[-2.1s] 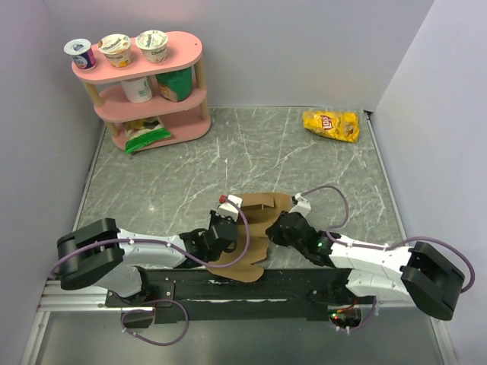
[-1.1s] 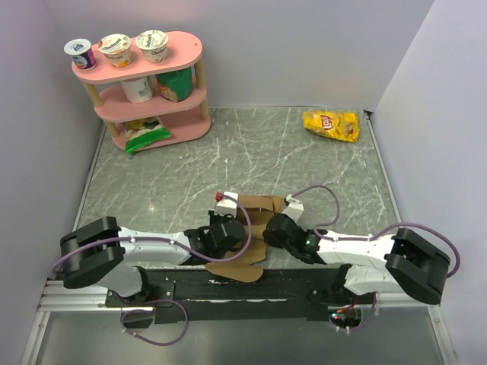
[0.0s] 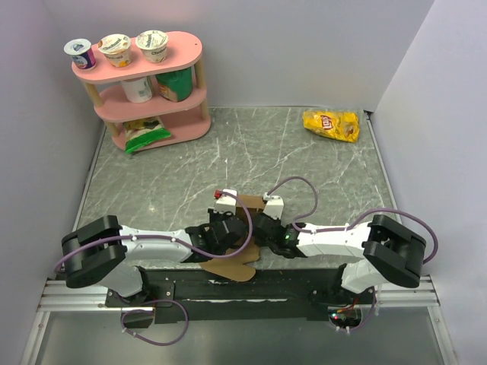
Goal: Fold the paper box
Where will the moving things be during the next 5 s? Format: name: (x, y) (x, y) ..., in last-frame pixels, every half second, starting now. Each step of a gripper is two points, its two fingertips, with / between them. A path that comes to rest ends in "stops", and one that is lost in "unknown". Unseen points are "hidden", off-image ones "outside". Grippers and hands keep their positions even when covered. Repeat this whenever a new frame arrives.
brown paper box: (239, 235) (240, 231) (240, 234) (240, 232) (243, 228) stops
robot's right gripper: (255, 233)/(260, 233) (255, 232)/(273, 230) (270, 219)/(282, 220) (276, 217)/(293, 219) (268, 221)/(280, 219) (267, 219)/(276, 219) (270, 212)/(279, 212) (264, 219)/(276, 220) (261, 224)/(268, 225) (254, 223)/(256, 223) (244, 229)/(265, 225)

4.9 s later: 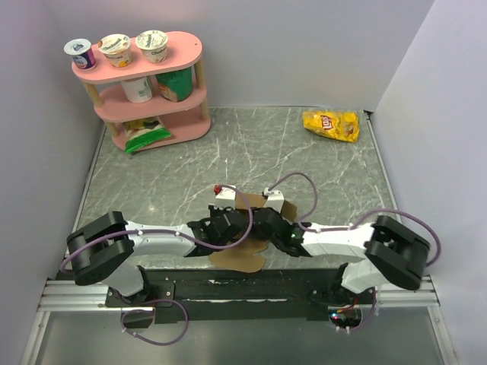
brown paper box: (247, 229) (240, 223) (238, 224) (229, 225) (229, 225) (233, 225) (240, 226) (242, 226) stops
robot's left gripper: (227, 211)/(228, 211) (220, 204)/(221, 204) (221, 206)/(222, 207) (217, 203)/(218, 203) (215, 201)/(216, 201) (221, 207)/(222, 207) (226, 208)/(227, 208) stops
robot's right gripper: (248, 226)/(264, 224) (261, 215)/(278, 209) (290, 191)/(308, 194) (264, 211)/(282, 210) (258, 210)/(279, 210) (272, 200)/(295, 200) (253, 197)/(273, 200) (251, 203)/(269, 210) (248, 198)/(263, 206) (250, 200)/(256, 203) (247, 195)/(257, 200)

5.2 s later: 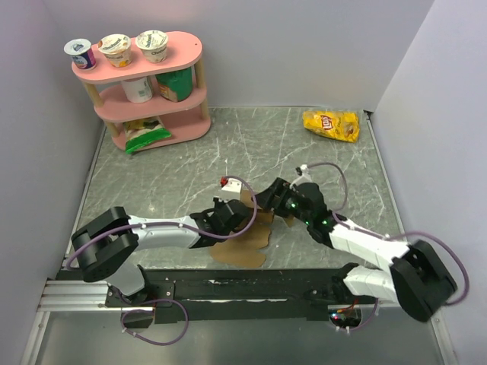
brown paper box: (247, 226) (247, 225) (247, 224) (247, 222) (239, 224) (235, 222) (232, 223) (232, 223) (236, 224) (239, 222) (246, 216)
robot's right gripper: (253, 197)/(266, 203) (267, 220)/(279, 222) (279, 194)/(296, 192) (292, 197)/(308, 202) (265, 201)/(278, 207) (261, 198)/(275, 204) (255, 219)/(271, 217) (249, 226)/(265, 220) (250, 218)/(268, 213) (249, 209)/(270, 202) (249, 201)/(266, 196)

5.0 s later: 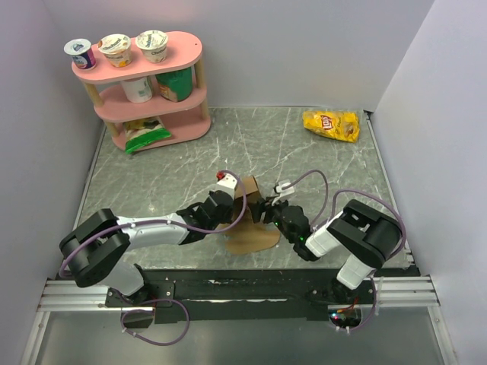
brown paper box: (247, 218) (243, 193) (243, 193) (243, 193) (241, 194) (238, 195) (237, 214) (234, 218) (229, 221) (224, 222) (222, 221)
robot's left gripper: (230, 207)/(231, 207) (233, 218)/(233, 218) (208, 194)/(230, 197) (210, 186)/(228, 187) (219, 179)/(224, 179) (223, 175)/(224, 175) (227, 195)/(228, 195) (229, 199)/(229, 199) (227, 201)/(228, 201) (224, 204)/(225, 204) (222, 203)/(223, 203)
robot's right gripper: (249, 202)/(266, 196) (244, 196)/(264, 187) (258, 186)/(278, 177) (262, 187)/(281, 178) (266, 189)/(285, 180) (275, 191)/(295, 181) (300, 182)/(322, 180) (272, 206)/(292, 204) (253, 212)/(271, 212) (241, 211)/(259, 208) (234, 212)/(253, 207)

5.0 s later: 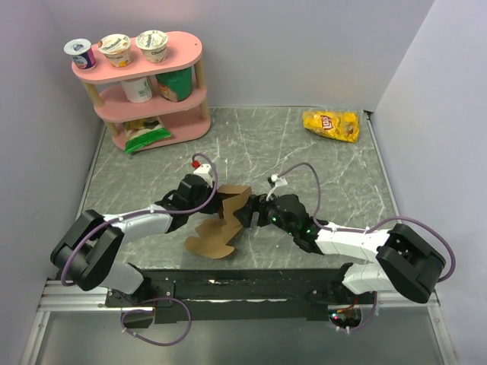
brown paper box: (222, 221) (225, 225) (229, 230) (235, 228) (241, 225) (240, 220) (240, 216) stops
robot's left gripper: (222, 203)/(223, 203) (220, 206)/(221, 206) (224, 209)/(225, 209) (227, 206)/(228, 206) (231, 204)/(232, 204) (231, 200)/(232, 200) (232, 198)/(233, 198) (232, 198)/(233, 198) (232, 198)/(233, 198) (232, 199)/(233, 199) (229, 201)/(229, 201)
robot's right gripper: (234, 212)/(253, 207) (232, 210)/(254, 206) (240, 210)/(255, 208) (249, 209)/(267, 207) (264, 208)/(264, 208) (252, 211)/(274, 209) (253, 208)/(275, 205) (255, 208)/(277, 205) (252, 200)/(268, 198) (264, 198)/(266, 198) (264, 198)/(264, 198)

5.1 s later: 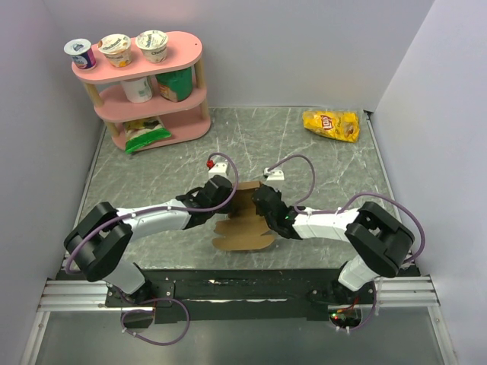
robot's right gripper: (264, 198)/(264, 198) (267, 202)/(267, 202) (266, 199)/(272, 199) (269, 196)/(282, 196) (266, 195)/(286, 194) (265, 191)/(283, 190) (266, 194)/(278, 193) (270, 195)/(270, 195) (262, 192)/(285, 190) (261, 201)/(283, 199) (259, 220)/(272, 229)

